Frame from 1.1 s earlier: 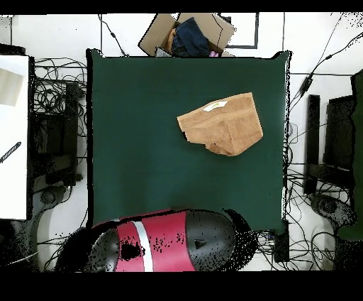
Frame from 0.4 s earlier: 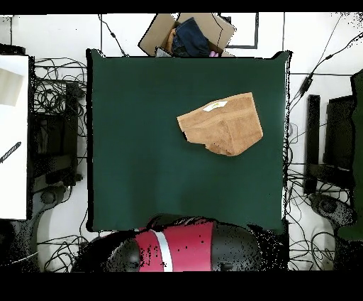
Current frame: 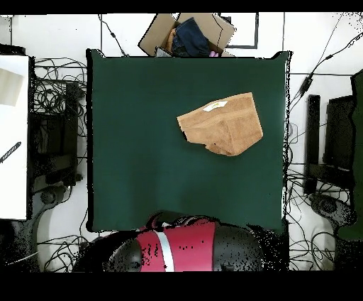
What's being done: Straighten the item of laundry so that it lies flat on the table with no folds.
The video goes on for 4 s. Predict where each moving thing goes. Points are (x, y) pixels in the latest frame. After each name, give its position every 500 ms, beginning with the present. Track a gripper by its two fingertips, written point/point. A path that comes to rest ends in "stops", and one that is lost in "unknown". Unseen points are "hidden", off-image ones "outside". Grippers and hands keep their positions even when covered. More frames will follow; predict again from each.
gripper: (205, 245)/(212, 240) (201, 238)/(208, 233) (197, 230)/(204, 226) (196, 229)/(203, 224) (196, 229)/(203, 224) stops

